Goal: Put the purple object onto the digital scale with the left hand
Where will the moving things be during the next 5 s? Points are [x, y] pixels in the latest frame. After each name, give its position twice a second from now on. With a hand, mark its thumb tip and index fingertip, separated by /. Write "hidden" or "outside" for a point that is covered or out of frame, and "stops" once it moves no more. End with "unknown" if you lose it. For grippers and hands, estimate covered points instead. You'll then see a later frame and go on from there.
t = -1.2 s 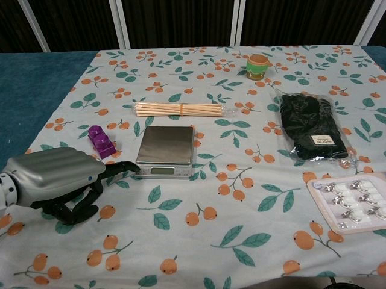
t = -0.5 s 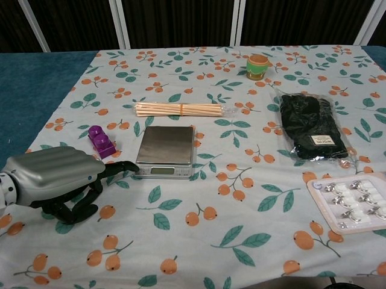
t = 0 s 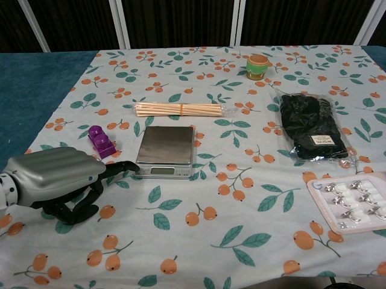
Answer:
silver and black robot hand: [97, 208]/[139, 170] [97, 208]/[139, 170] [95, 208]/[137, 172] [96, 208]/[139, 171] [98, 207]/[140, 170] [101, 205]/[144, 148] [103, 169]/[141, 98] [83, 148]/[120, 108] [90, 151]/[124, 119] [94, 151]/[123, 126] [95, 150]/[120, 131]

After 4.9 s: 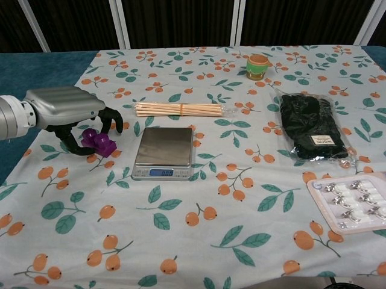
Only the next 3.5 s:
purple toy block: [99, 143] [98, 140] [121, 122] [150, 129] [155, 140] stops
silver and black robot hand: [95, 151]/[120, 131] [96, 147]/[118, 129] [121, 130]/[140, 110] [148, 138]/[167, 117] [152, 150]/[179, 118] [136, 128]/[169, 77] [41, 88]/[80, 12] outside

